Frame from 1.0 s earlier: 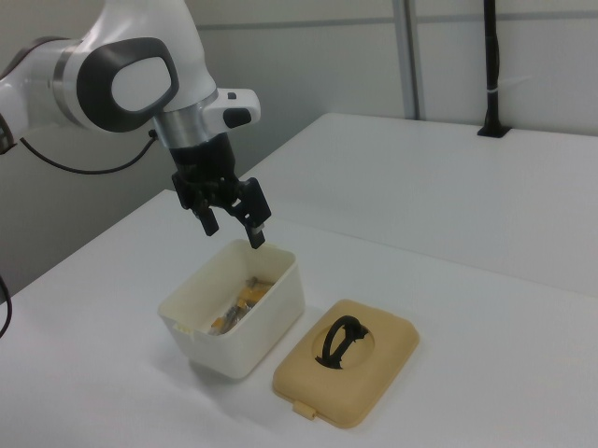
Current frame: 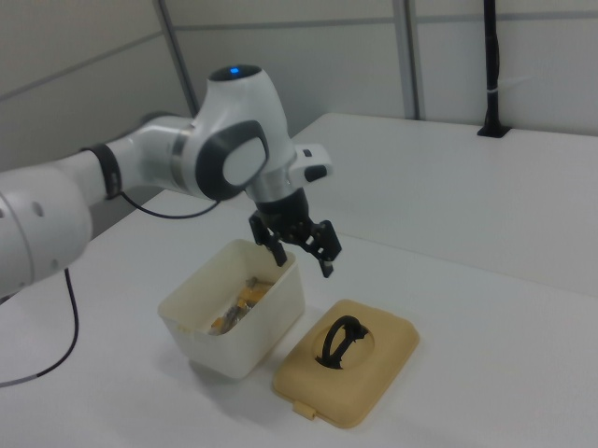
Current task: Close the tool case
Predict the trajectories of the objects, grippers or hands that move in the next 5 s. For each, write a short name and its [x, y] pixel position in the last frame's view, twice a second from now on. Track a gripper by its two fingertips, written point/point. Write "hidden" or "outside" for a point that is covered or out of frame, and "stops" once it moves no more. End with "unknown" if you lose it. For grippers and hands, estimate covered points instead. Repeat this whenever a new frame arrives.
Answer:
tan lid with black handle: [346, 362] [346, 362] [345, 362] [345, 362] [344, 358] [346, 336] [347, 314] [321, 301] [274, 295] [234, 289] [231, 288]
gripper: [328, 274]/[286, 264] [348, 300]/[306, 291] [355, 339]/[315, 326] [350, 337]/[324, 328] [340, 334]/[336, 332] [354, 310]/[349, 309] [359, 279]/[354, 278] [293, 259]/[288, 257] [240, 253]/[236, 252] [228, 261]/[224, 260] [221, 257]/[217, 256]

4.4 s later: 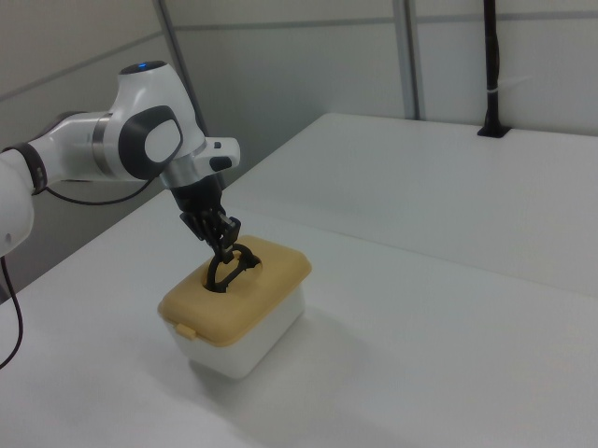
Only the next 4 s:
gripper: [229, 261]/[226, 259] [221, 257]/[217, 255] [226, 260]/[215, 257] [238, 254]/[209, 245] [254, 236]/[219, 224] [260, 236]/[221, 225] [273, 250]/[234, 236] [275, 259]/[236, 244] [275, 260]/[236, 245]

